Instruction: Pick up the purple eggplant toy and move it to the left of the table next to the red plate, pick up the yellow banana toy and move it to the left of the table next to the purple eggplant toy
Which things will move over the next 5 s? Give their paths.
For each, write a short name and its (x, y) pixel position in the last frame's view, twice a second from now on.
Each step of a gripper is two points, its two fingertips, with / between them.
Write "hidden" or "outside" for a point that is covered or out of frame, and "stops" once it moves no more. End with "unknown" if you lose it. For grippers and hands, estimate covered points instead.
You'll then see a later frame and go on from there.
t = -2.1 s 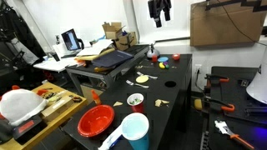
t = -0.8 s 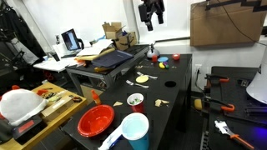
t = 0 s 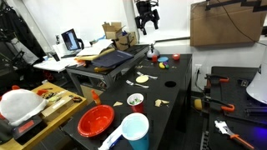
gripper: (156, 30)/(145, 35) (161, 37)/(151, 42) (169, 43)/(158, 48) (174, 48)/(164, 54) (174, 49)/(164, 54) (174, 56)/(163, 61) (176, 61)/(166, 65) (174, 62)/(165, 64) (171, 63)/(166, 64) (171, 63)/(166, 64) (172, 61)/(167, 63)

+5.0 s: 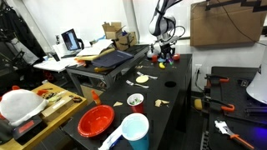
purple eggplant toy: (170, 61) (166, 62) (162, 66) (157, 71) (149, 78) (140, 84) (132, 89) (126, 93) (123, 98) (121, 103) (120, 113)
gripper: (172, 61)/(167, 63) (168, 61)/(164, 63) (163, 66)/(160, 69) (157, 71)/(154, 75) (150, 77)/(147, 81) (140, 83)/(137, 86) (131, 87)/(127, 91) (125, 91)/(121, 95) (123, 95)/(119, 98) (120, 100)/(115, 104) (120, 99)/(111, 104)

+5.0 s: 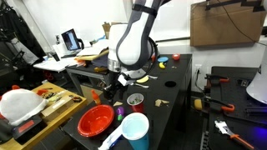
gripper: (120, 99)/(111, 104) (122, 90)/(110, 96) (126, 77)/(115, 82) (132, 64)/(121, 69) (143, 58)/(132, 63) (154, 54)/(143, 59) (165, 56)/(155, 59) (168, 60)/(158, 63) (167, 62)/(159, 64) (165, 64)/(162, 65) (162, 65)/(159, 66)

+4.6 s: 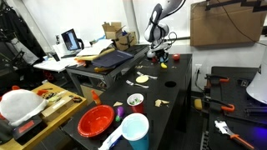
yellow banana toy: (164, 65) (160, 65) (154, 66) (147, 69) (142, 74) (137, 78) (128, 83) (122, 86) (122, 92) (124, 100) (124, 107)
gripper: (165, 64)/(162, 65) (161, 65)/(158, 65) (154, 65)/(151, 65) (146, 69)/(143, 70) (141, 73)/(138, 74) (136, 77)/(133, 79) (126, 81)/(122, 82) (122, 85)/(118, 86) (123, 90)/(118, 91) (125, 98)/(120, 99) (125, 102)/(119, 103)

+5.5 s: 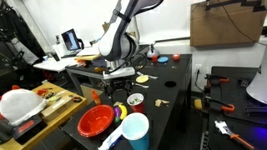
gripper: (128, 99)/(114, 102) (124, 93)/(109, 95) (128, 84)/(115, 85) (136, 73)/(125, 76) (150, 65)/(141, 71) (157, 57)/(149, 65) (159, 51)/(153, 60) (159, 46)/(156, 54) (164, 36)/(161, 44) (163, 32)/(160, 39) (162, 28)/(156, 33)

